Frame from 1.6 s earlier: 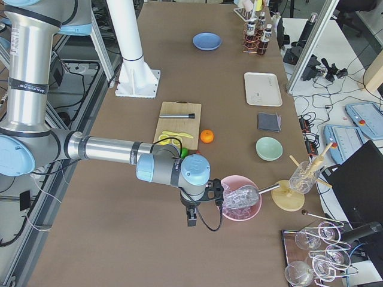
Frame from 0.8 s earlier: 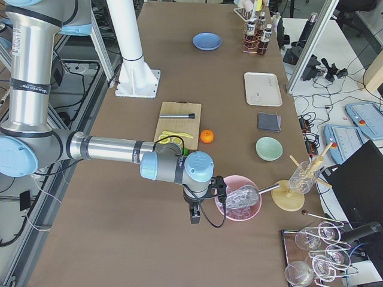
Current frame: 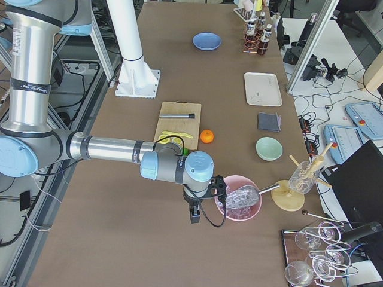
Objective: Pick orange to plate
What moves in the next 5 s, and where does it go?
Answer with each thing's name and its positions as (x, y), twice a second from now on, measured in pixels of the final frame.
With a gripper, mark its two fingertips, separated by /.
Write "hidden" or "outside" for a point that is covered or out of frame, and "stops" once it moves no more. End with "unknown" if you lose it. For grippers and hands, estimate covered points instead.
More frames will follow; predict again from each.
blue plate: (207, 41) (207, 41) (207, 41) (207, 41) (207, 41) (207, 41) (207, 41) (207, 41) (208, 42) (210, 44) (213, 46)
robot's left gripper: outside outside outside outside outside outside (215, 9)/(214, 13) (211, 25)/(210, 30) (209, 35)/(208, 38) (208, 38)/(208, 38) (212, 38)/(212, 39)
robot's right gripper: (191, 196)/(193, 218) (190, 195)/(192, 217) (190, 194)/(193, 216) (190, 195)/(192, 217) (190, 195)/(192, 217) (191, 192)/(194, 214) (192, 189)/(195, 211) (192, 188)/(195, 210) (191, 188)/(195, 209) (192, 187)/(195, 208) (195, 180)/(199, 200)

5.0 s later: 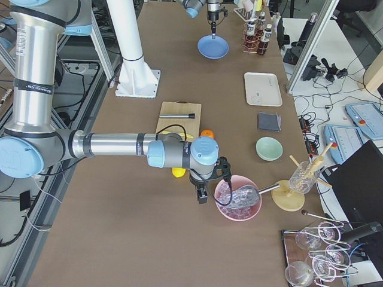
orange: (207, 136) (207, 136) (207, 136) (207, 136) (207, 136) (207, 136) (207, 136) (207, 136) (207, 136) (208, 132) (205, 109)
blue plate: (213, 47) (206, 62) (198, 78) (196, 85) stops
robot's left gripper: (212, 40)/(212, 40) (205, 61)/(206, 61) (194, 75)/(194, 75) (195, 75)/(195, 76) (195, 75)/(195, 77) (195, 73)/(196, 77) (195, 74)/(196, 77) (194, 74)/(195, 78) (194, 74)/(195, 78) (195, 74)/(196, 78) (202, 68)/(203, 71)
robot's right gripper: (196, 178)/(200, 198) (210, 155)/(214, 174) (217, 137)/(220, 154) (218, 128)/(221, 144) (214, 125)/(217, 139) (210, 130)/(212, 143) (207, 128)/(209, 141) (205, 129)/(206, 142) (204, 130)/(206, 143) (205, 130)/(207, 140) (207, 100)/(208, 109)

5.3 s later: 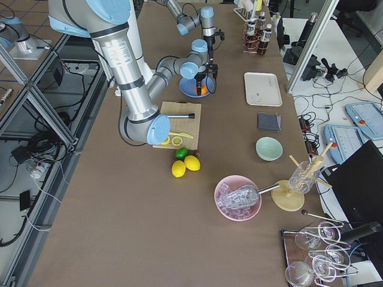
robot's left gripper: (210, 60)/(211, 64) (214, 52)/(215, 56) (214, 52)/(215, 55) (214, 52)/(215, 55) (214, 45)/(214, 48) (216, 23)/(216, 25) outside/(217, 1) outside outside outside outside
robot's right gripper: (199, 86)/(199, 95) (193, 80)/(193, 89) (194, 82)/(194, 90) (196, 77)/(196, 87) (207, 76)/(206, 88) (220, 119)/(224, 132) (221, 173)/(229, 192) (215, 192)/(222, 214) stops

